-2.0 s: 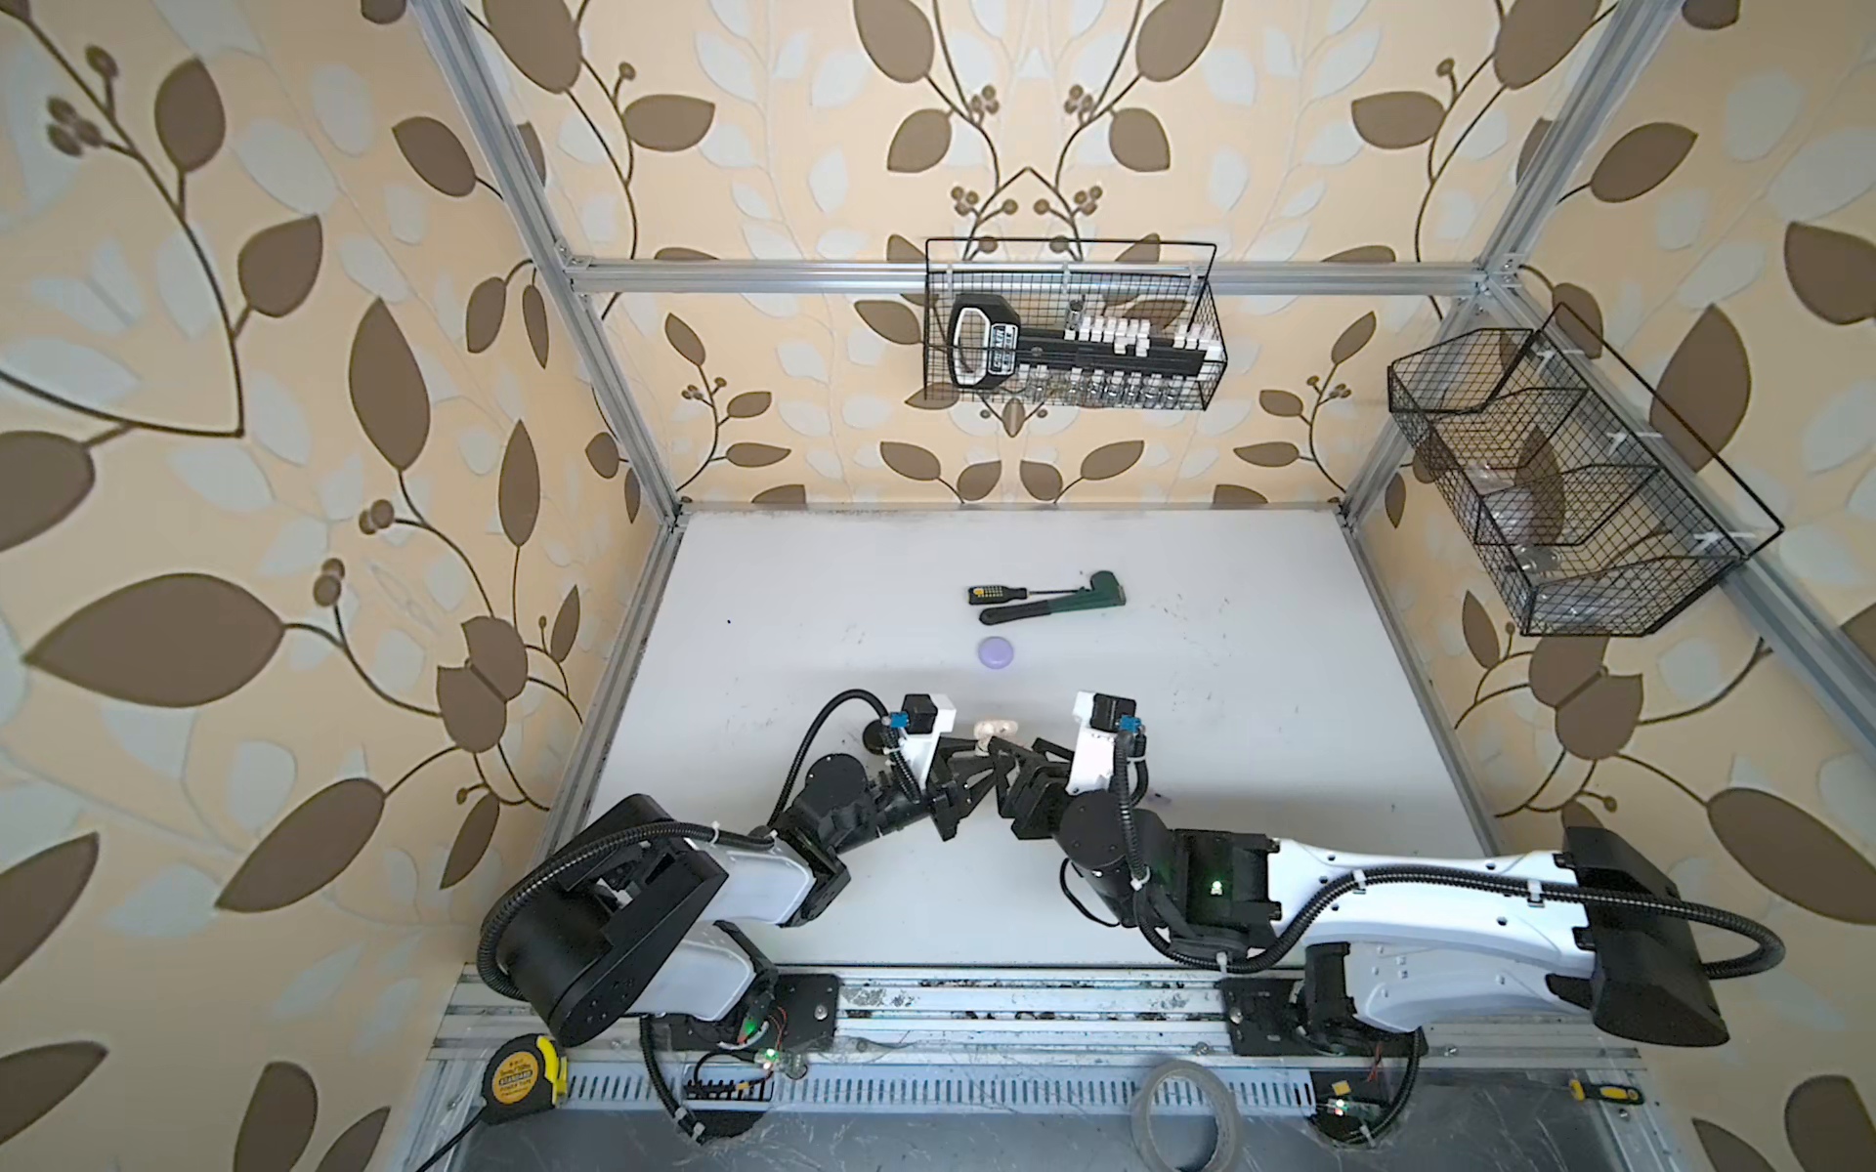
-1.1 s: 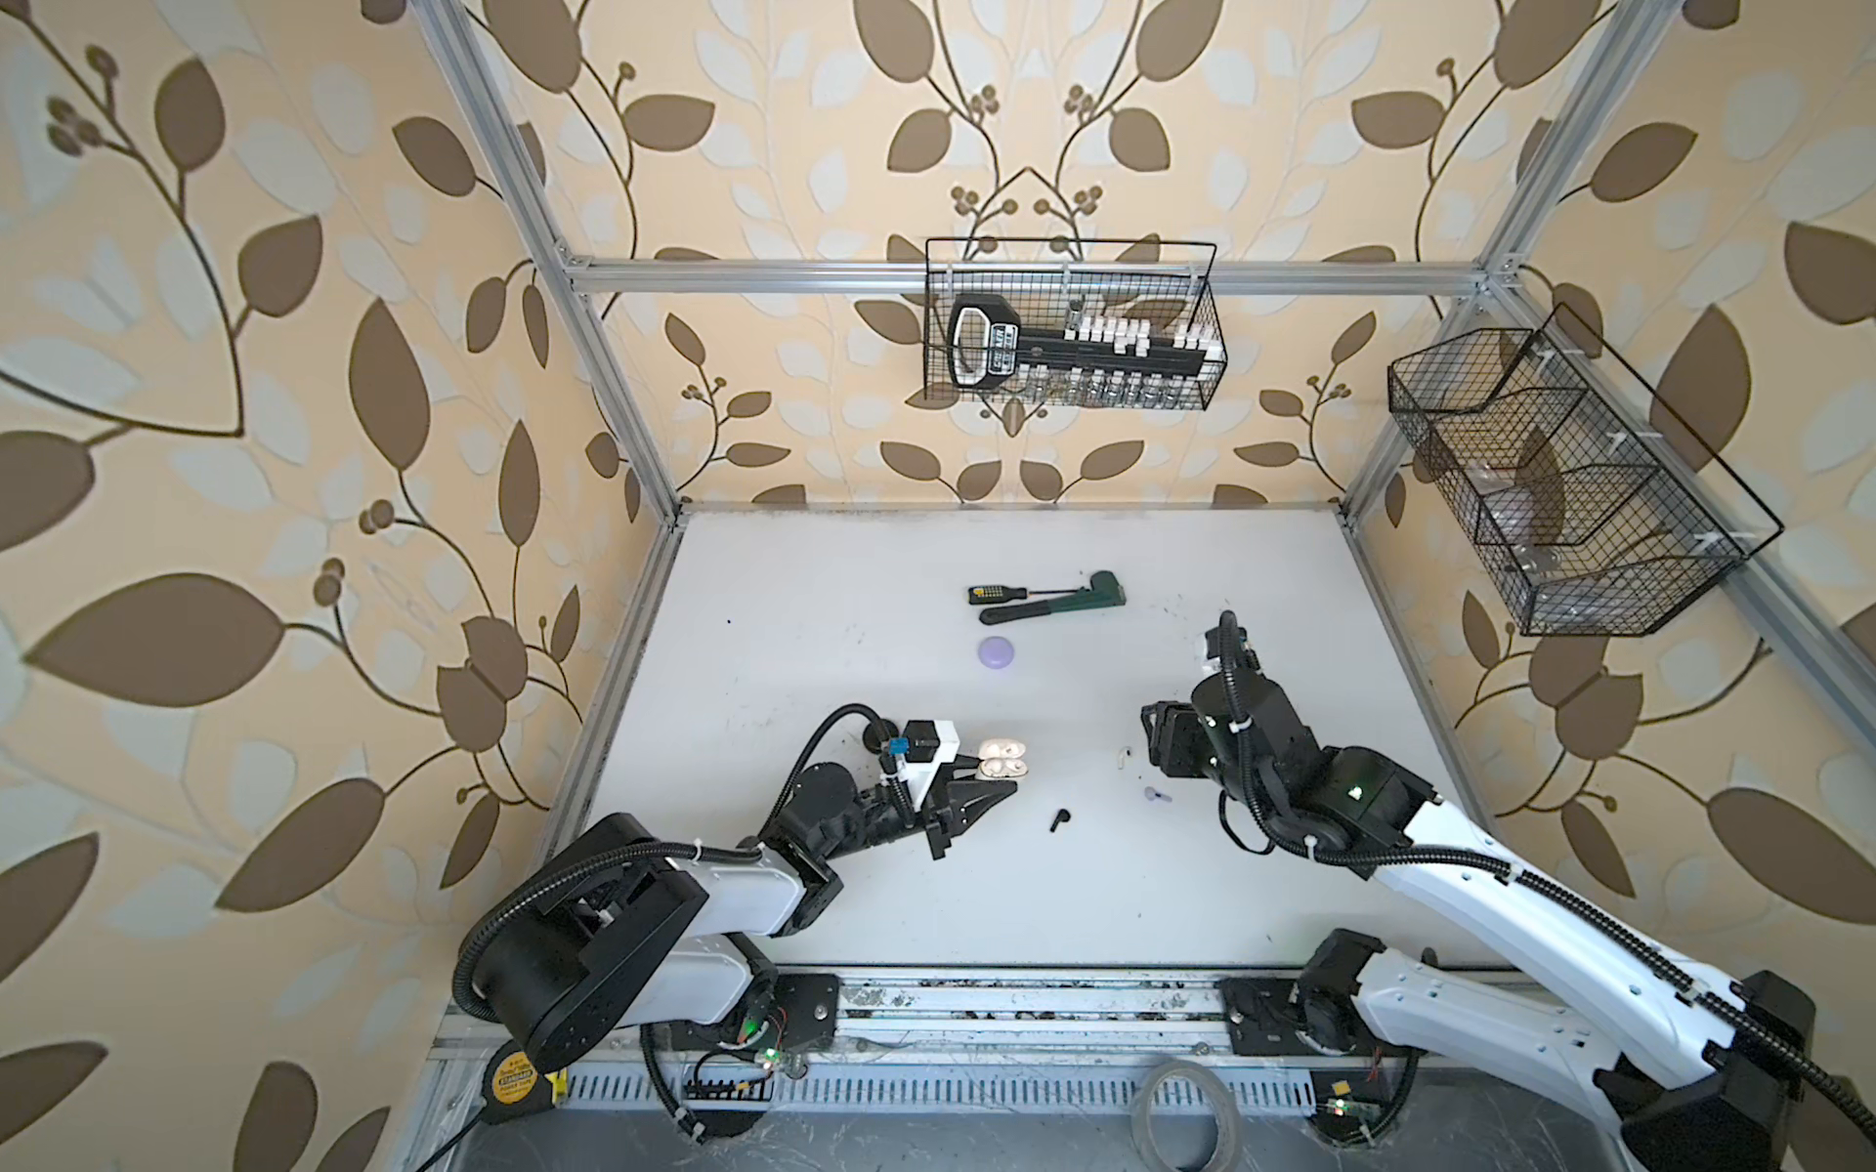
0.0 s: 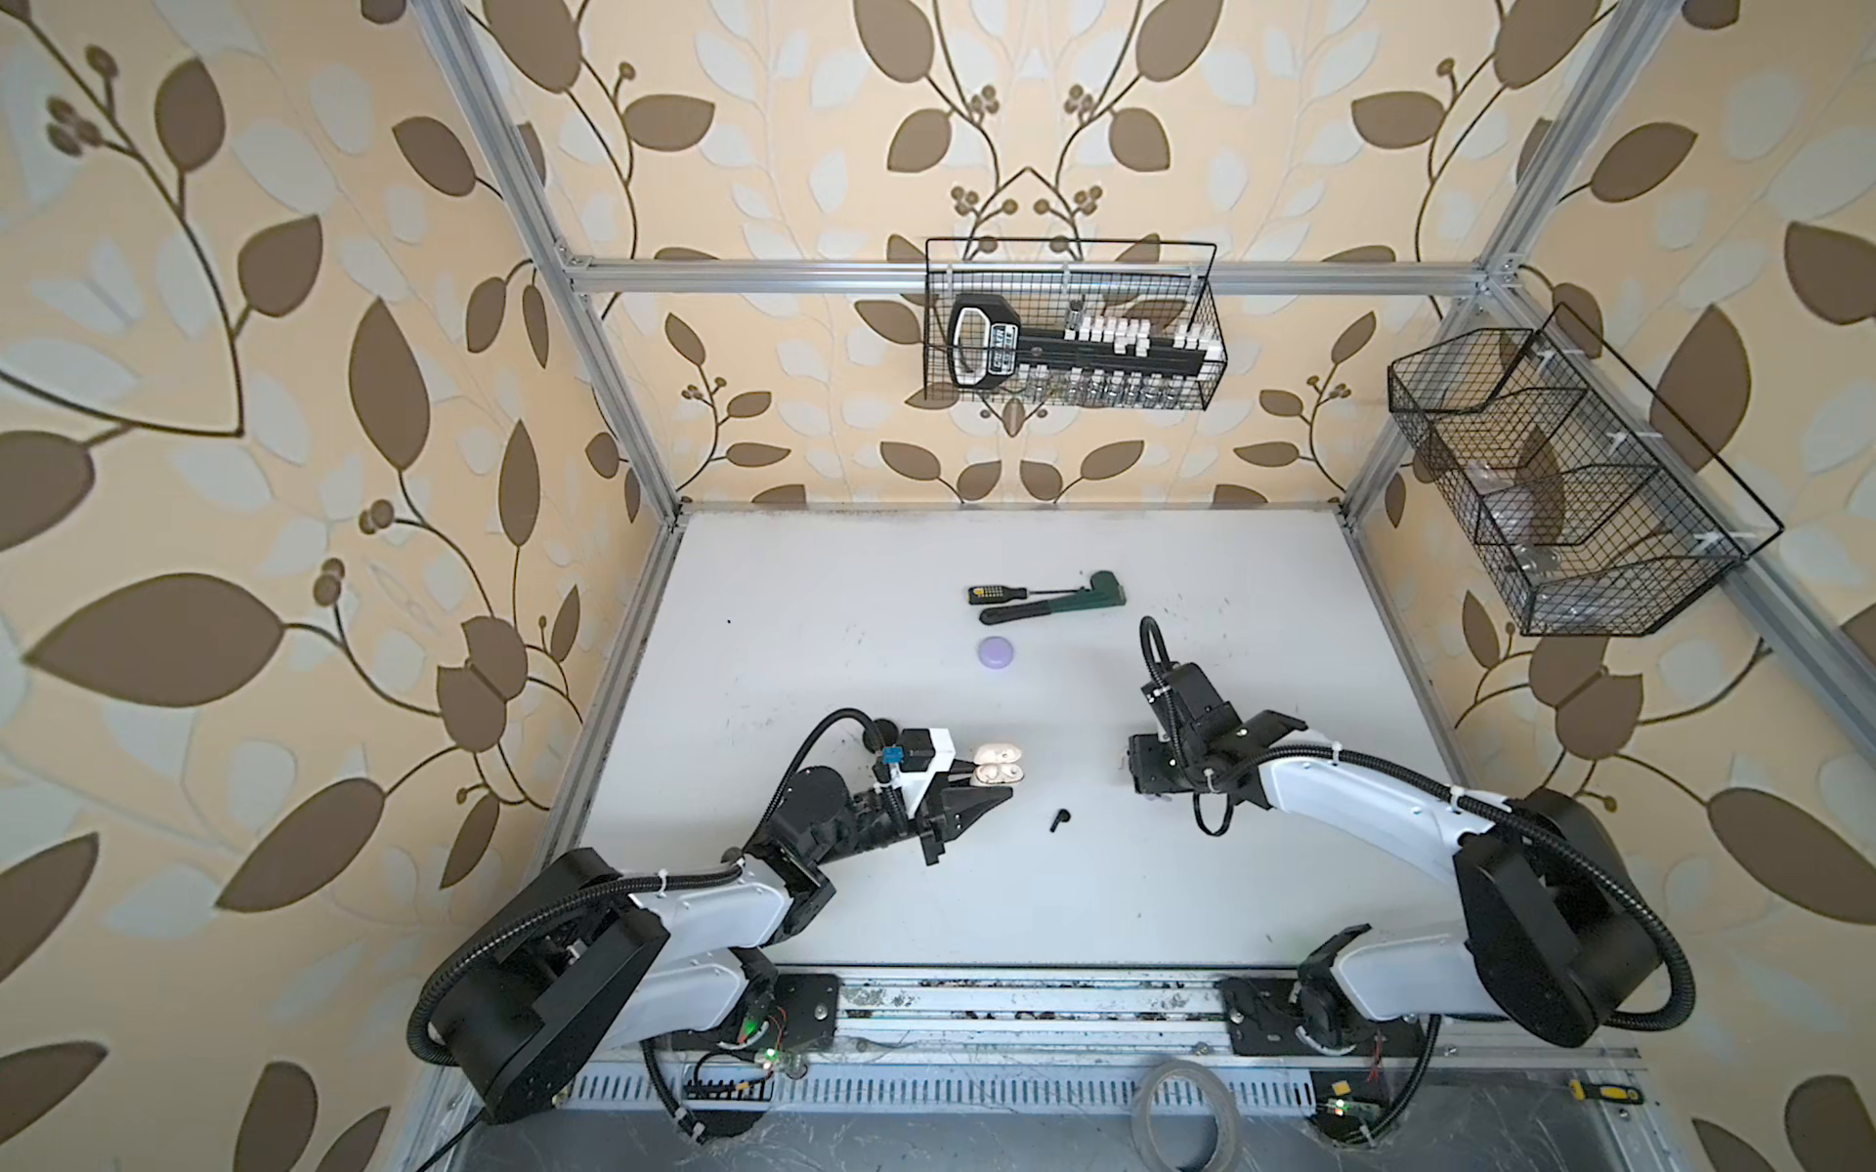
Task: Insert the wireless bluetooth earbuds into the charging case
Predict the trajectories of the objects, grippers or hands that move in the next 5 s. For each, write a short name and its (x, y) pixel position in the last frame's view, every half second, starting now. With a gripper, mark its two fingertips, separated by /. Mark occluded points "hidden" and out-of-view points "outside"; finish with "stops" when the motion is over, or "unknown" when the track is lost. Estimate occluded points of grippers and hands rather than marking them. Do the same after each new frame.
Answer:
robot's right gripper: (1132, 765)/(1174, 763) (1110, 761)/(1152, 755) (1099, 752)/(1137, 749) (1104, 751)/(1134, 749) (1104, 752)/(1127, 751) stops

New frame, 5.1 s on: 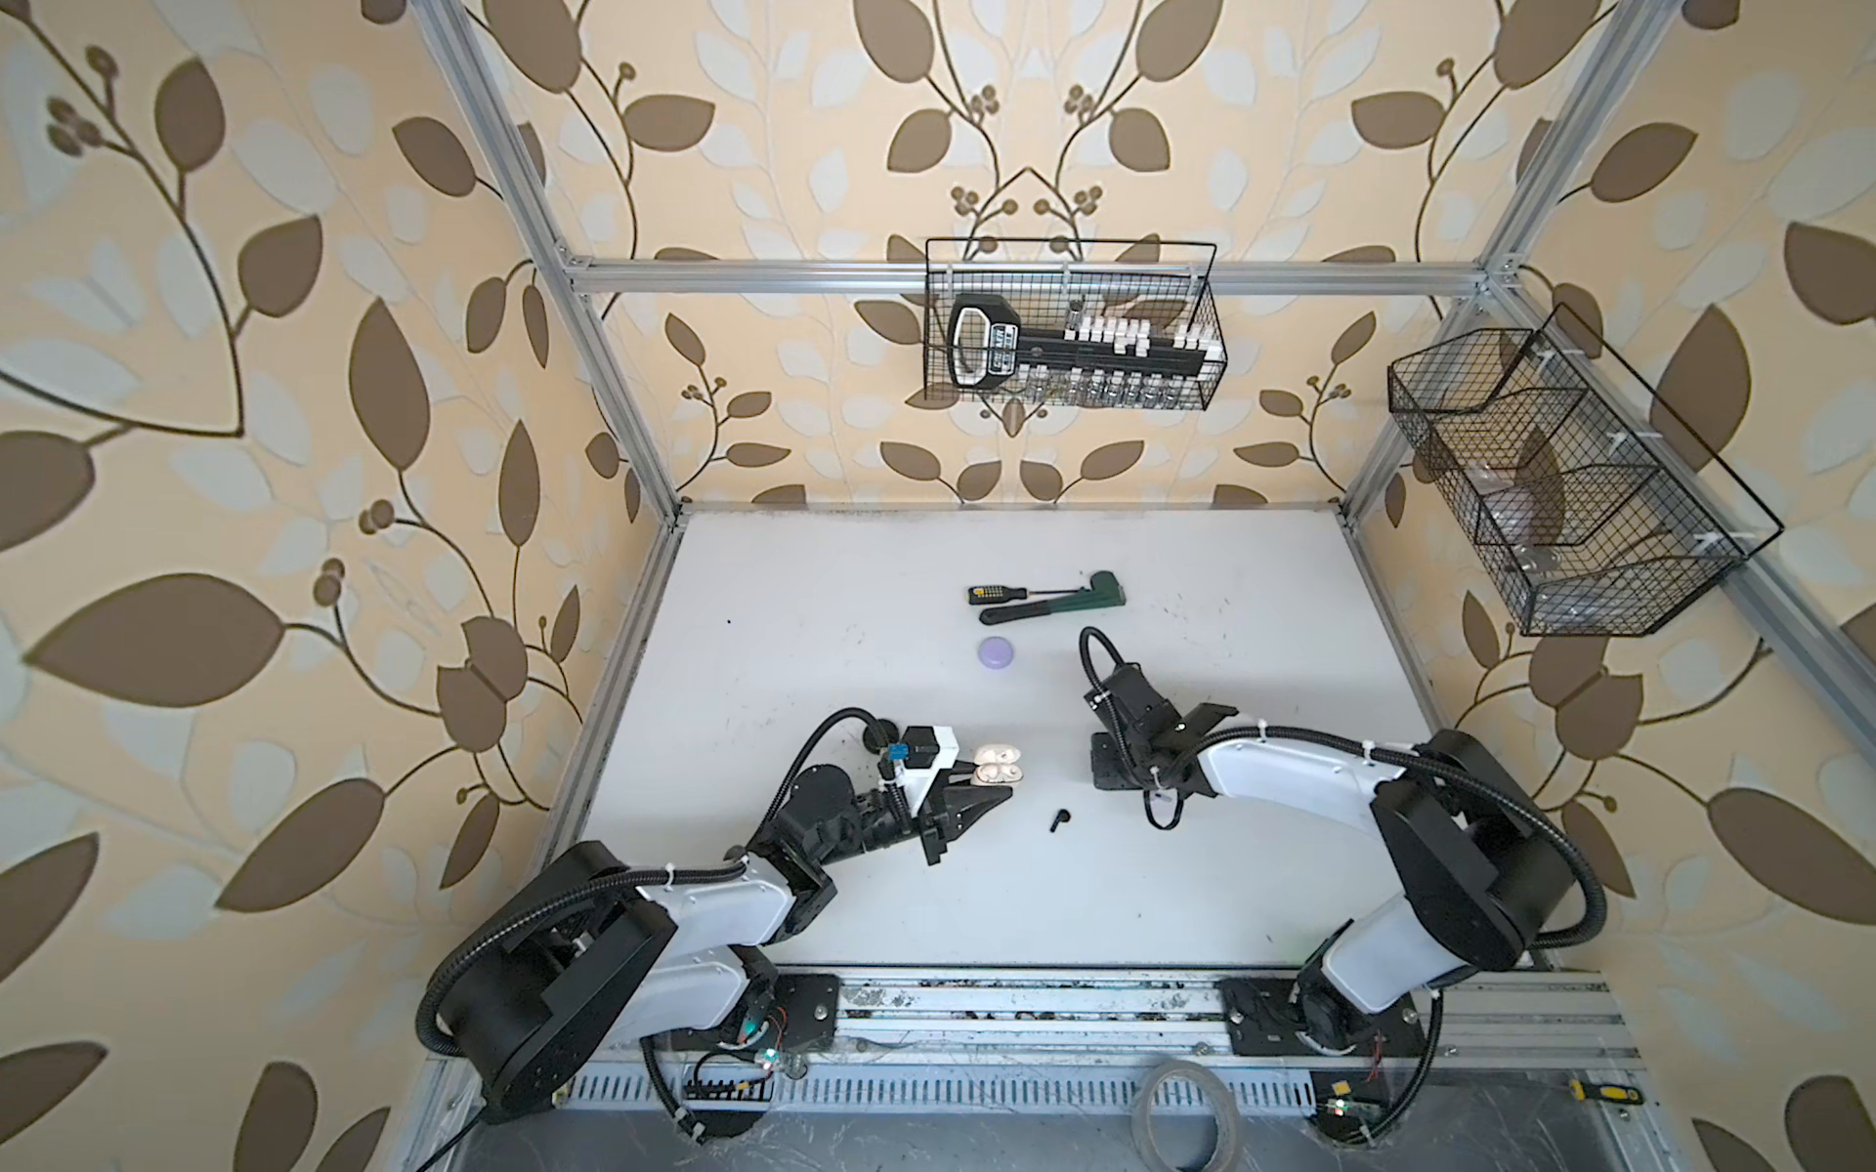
robot's right gripper: (1109, 763)/(1119, 763) (1079, 745)/(1086, 747) (1036, 724)/(1043, 726) (1017, 721)/(1023, 723) (1018, 728)/(1024, 730) (1015, 733)/(1021, 735) (1015, 747)/(1020, 748) (1016, 746)/(1022, 747) (1022, 747)/(1028, 748) (1016, 759)/(1028, 761) (1006, 775)/(1034, 774)

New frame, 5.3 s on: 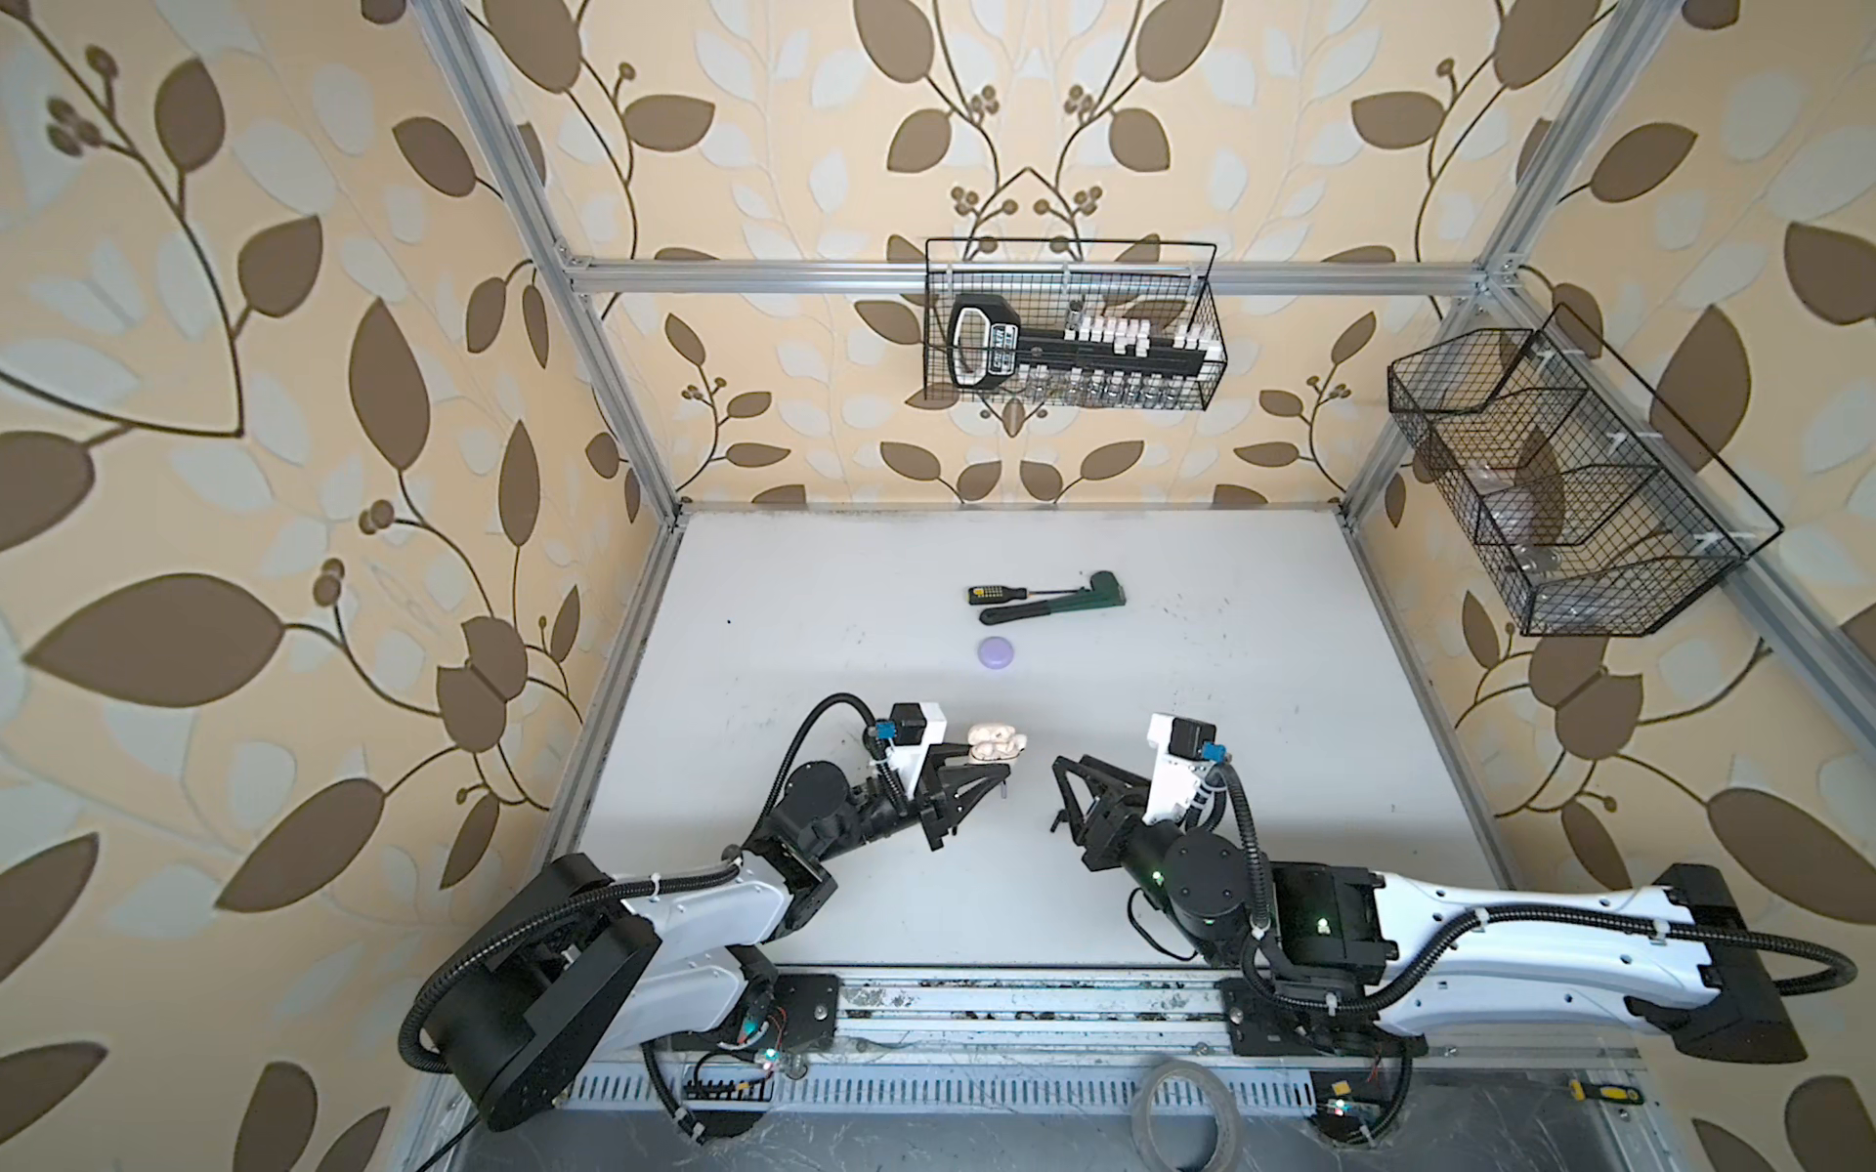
cream white charging case: (994, 744) (1005, 763) (1018, 786) (1026, 804) (1026, 806) (1028, 810) (1024, 812) (1015, 805) stops
white earbud: (1003, 750) (1014, 769) (1026, 795) (1035, 816) (1035, 817) (1035, 822) (1028, 823) (1018, 816) stops
robot's left gripper: (999, 752)/(1006, 766) (1012, 771)/(1016, 787) (1021, 801)/(1022, 819) (1029, 818)/(1029, 838) (1031, 817)/(1030, 837) (1032, 820)/(1031, 840) (1033, 824)/(1031, 844) (1031, 815)/(1031, 834) (1014, 798)/(1018, 817) stops
robot's right gripper: (1057, 763)/(1079, 763) (1054, 782)/(1074, 777) (1073, 823)/(1093, 795) (1043, 864)/(1056, 829) (1053, 855)/(1068, 818) (1047, 840)/(1065, 801) (1037, 835)/(1049, 810) (1027, 818)/(1035, 807) (1015, 793)/(1023, 787) (1006, 795)/(1033, 782) (1036, 789)/(1058, 777)

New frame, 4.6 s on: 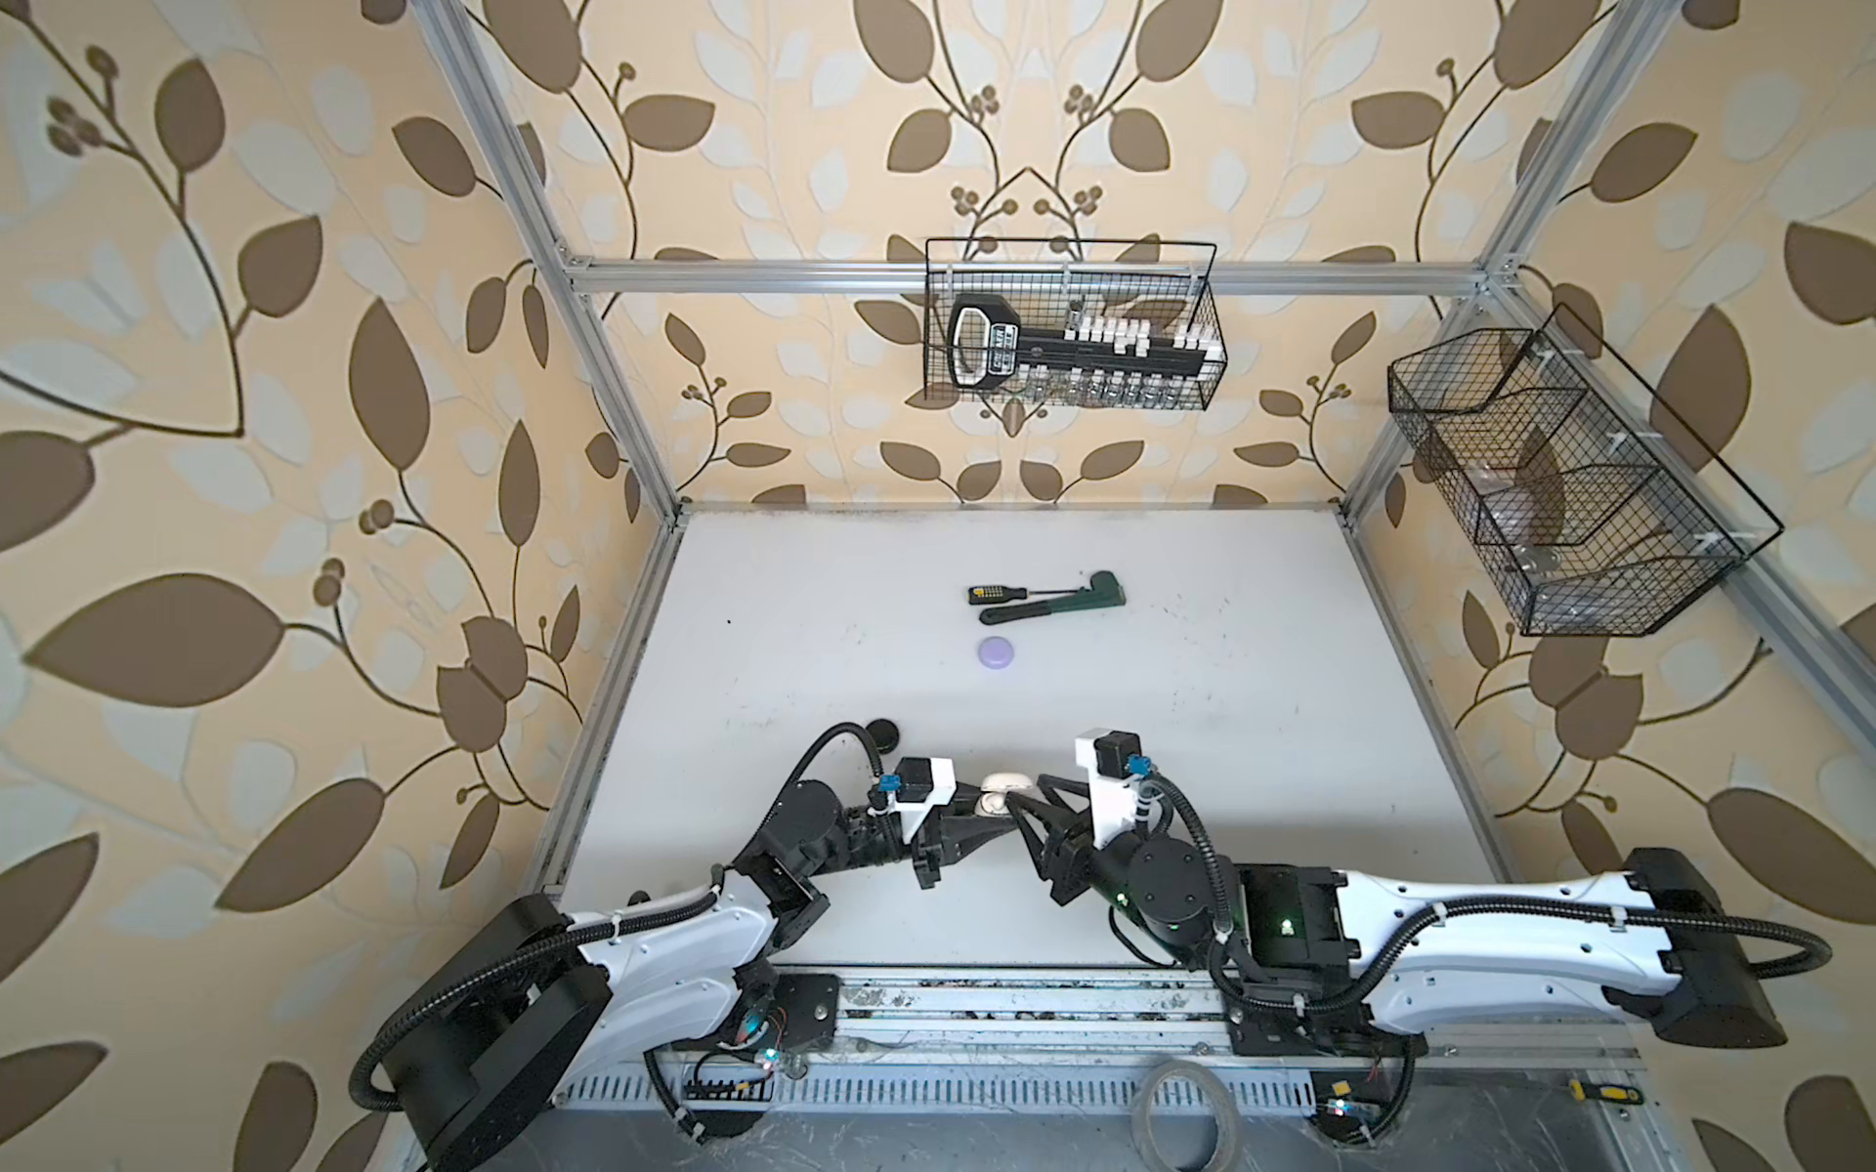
cream white charging case: (1003, 794) (1005, 797) (1003, 797) (1003, 797) (1006, 803) (1010, 819) (1007, 786) (974, 692) (950, 704) stops
robot's left gripper: (1012, 800)/(1016, 820) (1013, 803)/(1016, 823) (1013, 805)/(1016, 824) (1013, 807)/(1016, 826) (1014, 810)/(1016, 830) (1018, 821)/(1020, 842) (1013, 786)/(1019, 803) (960, 677)/(973, 679) (953, 709)/(964, 706) (946, 714)/(961, 709) (923, 718)/(969, 704)
robot's right gripper: (1009, 797)/(1037, 783) (1036, 790)/(1056, 780) (1023, 803)/(1031, 798) (1018, 803)/(1024, 801) (1072, 771)/(1090, 765) (1020, 800)/(1034, 787) (1072, 783)/(1092, 769) (1113, 767)/(1140, 762) (1092, 782)/(1119, 776) (1105, 768)/(1140, 762) (1086, 706)/(1131, 702)

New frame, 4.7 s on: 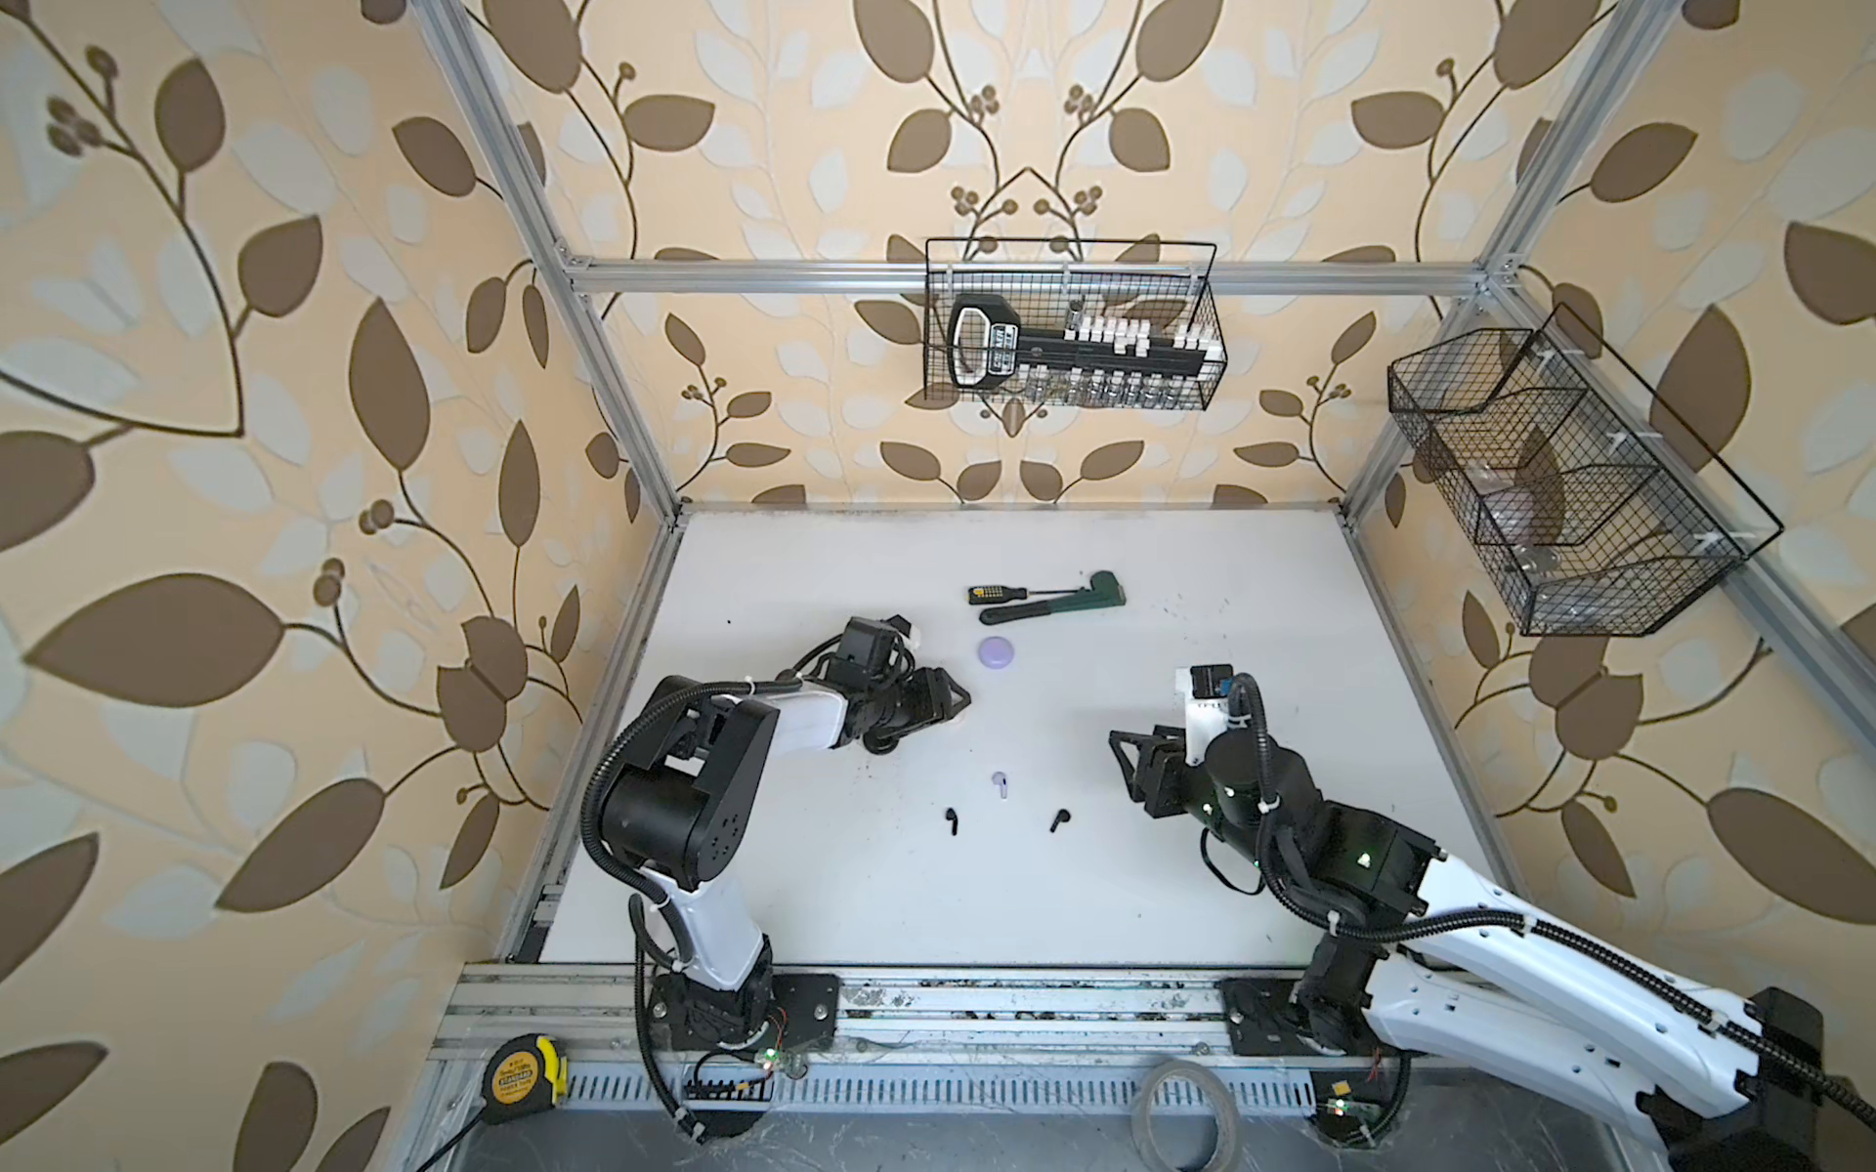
robot's left gripper: (937, 711)/(969, 700) (908, 714)/(960, 703) (817, 697)/(883, 682) stops
robot's right gripper: (1112, 738)/(1152, 734) (1048, 684)/(1097, 677) (979, 642)/(1024, 630) (973, 640)/(1017, 628) (973, 653)/(1010, 643) (1023, 685)/(1053, 680) (1021, 709)/(1054, 706) (1032, 731)/(1071, 728) (1020, 749)/(1062, 744) (1003, 738)/(1043, 733) (993, 704)/(1032, 701)

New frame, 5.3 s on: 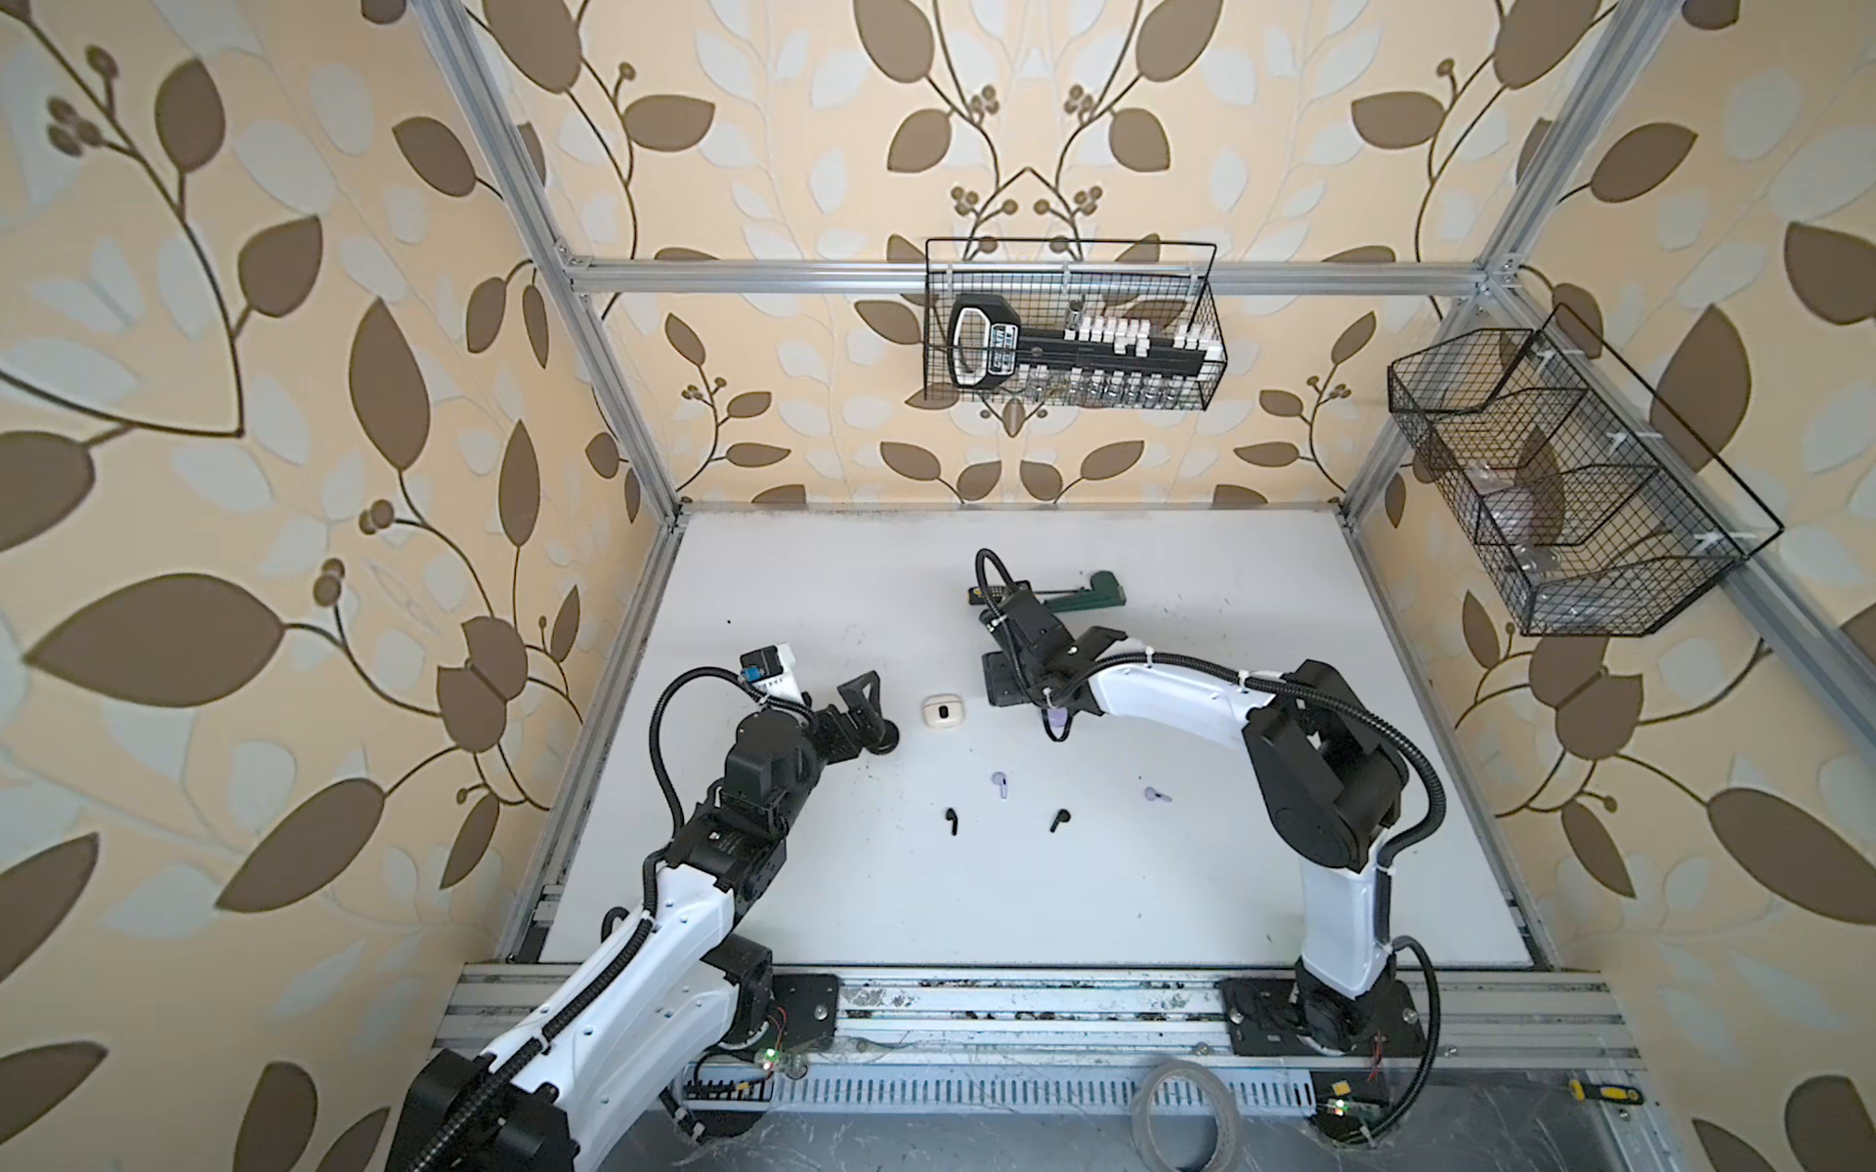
robot's right gripper: (994, 675)/(1039, 669) (1012, 674)/(1062, 661) (1017, 708)/(1064, 694) (1028, 746)/(1075, 731) (1041, 736)/(1094, 723) (1011, 744)/(1057, 730) (1008, 756)/(1056, 741) (1018, 724)/(1066, 711) (1021, 721)/(1058, 711) stops

